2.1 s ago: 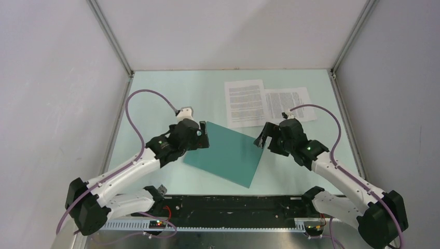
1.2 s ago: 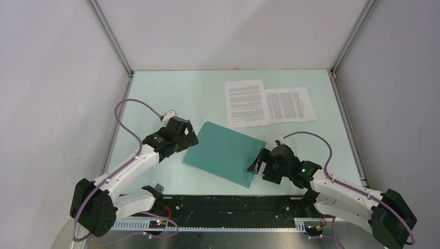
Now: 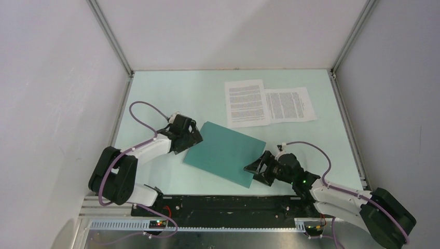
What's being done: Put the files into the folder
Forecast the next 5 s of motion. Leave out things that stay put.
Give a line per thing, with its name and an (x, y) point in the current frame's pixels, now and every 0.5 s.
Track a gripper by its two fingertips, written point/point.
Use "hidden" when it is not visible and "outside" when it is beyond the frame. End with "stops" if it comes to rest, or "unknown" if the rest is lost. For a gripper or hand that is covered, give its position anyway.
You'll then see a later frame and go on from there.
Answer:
teal folder: (225, 153) (223, 153) (219, 153) (218, 152) (217, 151) (217, 153) (214, 159) (219, 162) (225, 166) (221, 169) (223, 171)
robot's left gripper: (184, 148)/(200, 140) (186, 147)/(202, 138) (181, 145)/(197, 135) (177, 130)/(190, 114) (178, 132)/(190, 116) (181, 132)/(187, 125) (183, 135)/(185, 133) (195, 134)/(195, 134) (190, 127)/(198, 124) (161, 122)/(176, 115) (200, 148)/(211, 146)
robot's right gripper: (244, 168)/(252, 176) (240, 167)/(247, 173) (238, 172)/(238, 172) (234, 170)/(234, 170) (231, 172)/(231, 172) (228, 179)/(239, 169) (238, 187)/(253, 172) (244, 154)/(262, 151) (237, 155)/(254, 155) (231, 157)/(247, 157) (268, 117)/(278, 124)

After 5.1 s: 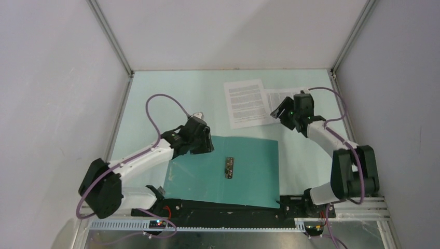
printed paper sheet: (247, 104) (247, 104) (247, 104) (247, 104) (247, 109) (246, 120) (247, 125) (250, 128) (253, 138) (254, 149) (251, 155)
robot's left gripper: (203, 149)/(213, 148) (211, 150)/(220, 148) (212, 149)/(221, 147) (210, 143)/(222, 139) (219, 130)/(231, 118) (222, 140)/(231, 125) (230, 150)/(239, 135) (236, 143)/(239, 135) (237, 142)/(237, 142) (234, 145)/(234, 145) (232, 148)/(232, 148)
robot's right gripper: (271, 114)/(280, 121) (269, 119)/(275, 124) (269, 118)/(273, 122) (271, 119)/(271, 119) (264, 110)/(264, 110) (263, 122)/(263, 122) (263, 123)/(263, 123) (264, 128)/(264, 128) (267, 149)/(269, 152) (270, 154)/(280, 168) (260, 159)/(268, 173)

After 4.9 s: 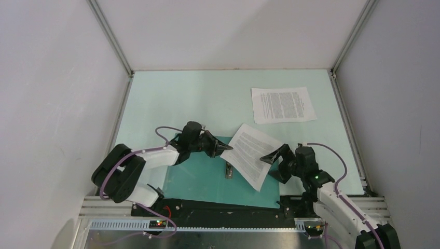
teal folder: (223, 171) (223, 171) (223, 171) (223, 171) (223, 171) (223, 171) (222, 170) (223, 170) (221, 170) (227, 160) (239, 151)
printed paper sheet: (252, 155) (248, 154) (245, 161) (245, 167) (254, 156) (278, 134) (291, 135) (289, 134) (296, 129) (300, 128) (304, 127)
robot's left gripper: (232, 148)/(232, 148) (230, 145)/(230, 145) (225, 158)/(225, 158) (224, 163)/(224, 163) (217, 165)/(224, 160) (220, 166)/(227, 165) (223, 165)/(227, 165) (226, 165)/(227, 165) (226, 164)/(226, 164) (229, 154)/(229, 154) (244, 142)/(244, 142)
robot's right gripper: (261, 159)/(269, 173) (256, 161)/(262, 175) (257, 148)/(259, 159) (259, 162)/(262, 166) (262, 152)/(262, 152) (288, 123)/(288, 123) (293, 125)/(293, 125) (295, 124)/(295, 124) (300, 120)/(300, 120) (304, 120)/(304, 120) (308, 120)/(308, 120)

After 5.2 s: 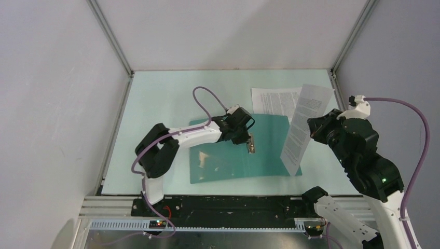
printed paper sheet: (305, 127) (291, 126) (273, 126) (258, 129) (251, 139) (245, 138) (240, 139) (234, 142) (229, 145) (227, 144) (223, 145)
robot's left gripper: (248, 140)/(248, 140) (249, 145)/(249, 145) (241, 143)/(253, 140) (201, 150)/(215, 144) (191, 158)/(205, 151) (185, 163)/(197, 154) (185, 162)/(190, 158) (186, 164)/(186, 164) stops
robot's right gripper: (309, 119)/(309, 119) (295, 117)/(295, 117) (278, 112)/(278, 112) (262, 121)/(262, 121) (258, 123)/(258, 123) (249, 128)/(249, 128) (243, 130)/(243, 130) (243, 130)/(243, 130) (240, 132)/(240, 132) (236, 135)/(236, 135) (234, 129)/(234, 129)

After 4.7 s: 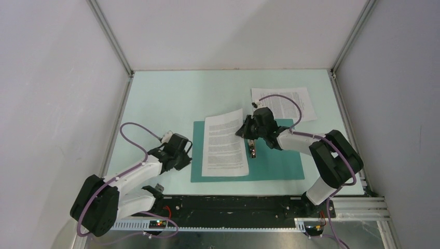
printed paper sheet: (225, 144) (222, 145) (219, 146) (218, 146) (216, 146) (216, 147) (217, 148) stops
robot's left gripper: (189, 162)/(189, 162) (189, 162)/(189, 162) (190, 162)/(190, 162) (191, 161)/(191, 161) (191, 161)/(191, 161) (192, 160)/(192, 160) (191, 159)/(193, 158) (192, 143)/(193, 143) (195, 141)/(195, 141) stops
robot's right gripper: (237, 133)/(237, 133) (232, 132)/(232, 132) (229, 134)/(229, 134) (229, 132)/(229, 132) (227, 135)/(227, 135) (227, 137)/(227, 137) (230, 138)/(230, 138) (229, 138)/(229, 138) (229, 138)/(229, 138) (232, 138)/(232, 138) (228, 140)/(228, 140)

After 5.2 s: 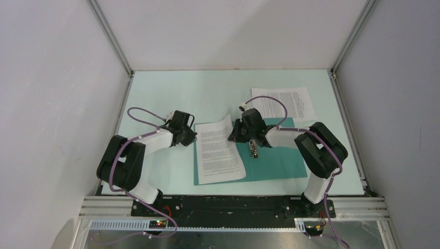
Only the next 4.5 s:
robot's left gripper: (195, 139)/(195, 139) (195, 139)/(195, 139) (195, 139)/(195, 139) (195, 139)/(195, 139) (195, 139)/(195, 139) (195, 139)/(195, 139) (195, 139)/(195, 139) (192, 141)/(194, 139) (202, 138)/(211, 133) (202, 146)/(210, 142)
robot's right gripper: (229, 139)/(229, 139) (232, 144)/(241, 145) (235, 158)/(244, 159) (236, 169)/(244, 170) (241, 172)/(247, 174) (244, 176)/(244, 176) (239, 177)/(239, 177) (238, 177)/(244, 178) (251, 151)/(262, 153) (249, 148)/(256, 148)

